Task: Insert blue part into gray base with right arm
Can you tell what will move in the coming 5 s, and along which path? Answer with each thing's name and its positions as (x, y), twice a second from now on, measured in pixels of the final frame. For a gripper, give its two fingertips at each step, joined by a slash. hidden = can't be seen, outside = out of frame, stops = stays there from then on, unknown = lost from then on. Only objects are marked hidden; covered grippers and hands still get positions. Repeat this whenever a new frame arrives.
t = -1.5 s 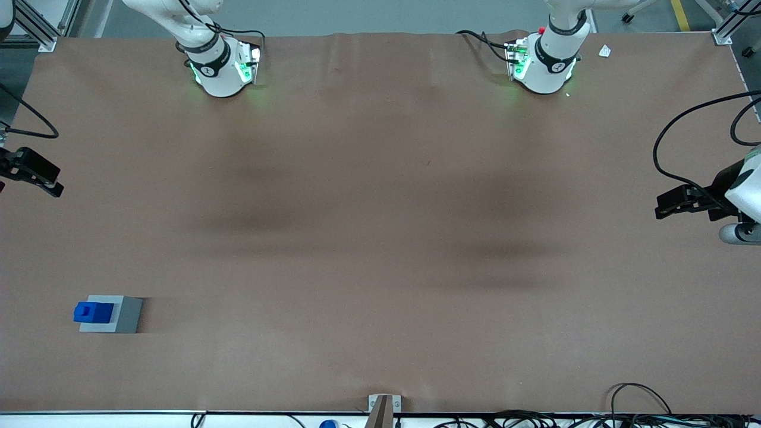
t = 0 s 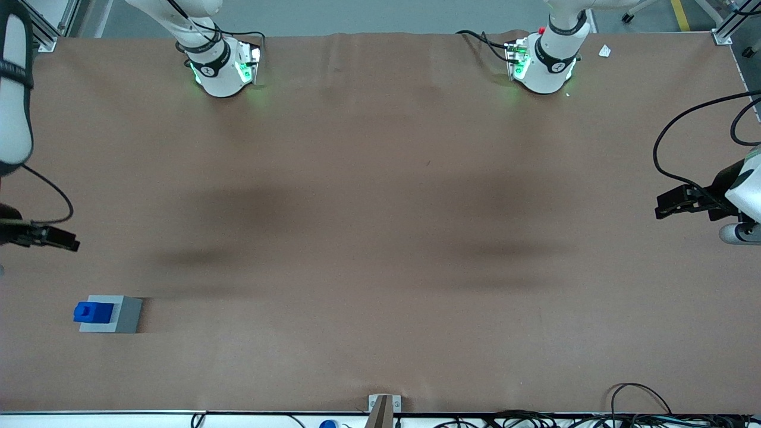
blue part: (95, 313) (95, 313) (95, 313) (95, 313) (95, 313) (95, 313) (95, 313) (89, 310) (101, 307) (162, 314) (184, 307)
gripper: (36, 245)/(78, 249) (60, 293)/(98, 295) (63, 304)/(101, 304) (71, 310)/(107, 309) (73, 318)/(107, 318) (79, 319)/(104, 319) (82, 319)/(102, 319) (76, 318)/(96, 318) (87, 314)/(107, 314) (146, 322)/(165, 323) (174, 313)/(191, 315)

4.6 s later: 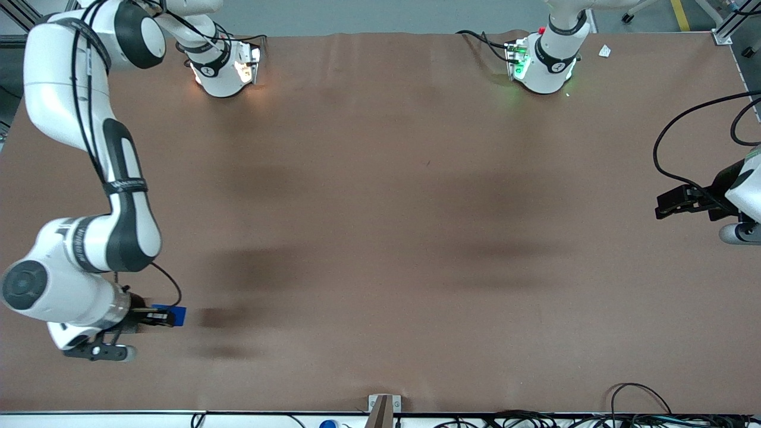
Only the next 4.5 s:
blue part: (169, 315) (186, 307) stops
gripper: (154, 322)/(172, 323) (174, 312)/(191, 315) (175, 312)/(192, 314) (175, 315)/(193, 318) (158, 318)/(190, 323) (127, 311)/(162, 317) (56, 248)/(99, 256) (34, 196)/(81, 203) (39, 185)/(86, 189) (28, 185)/(76, 189)

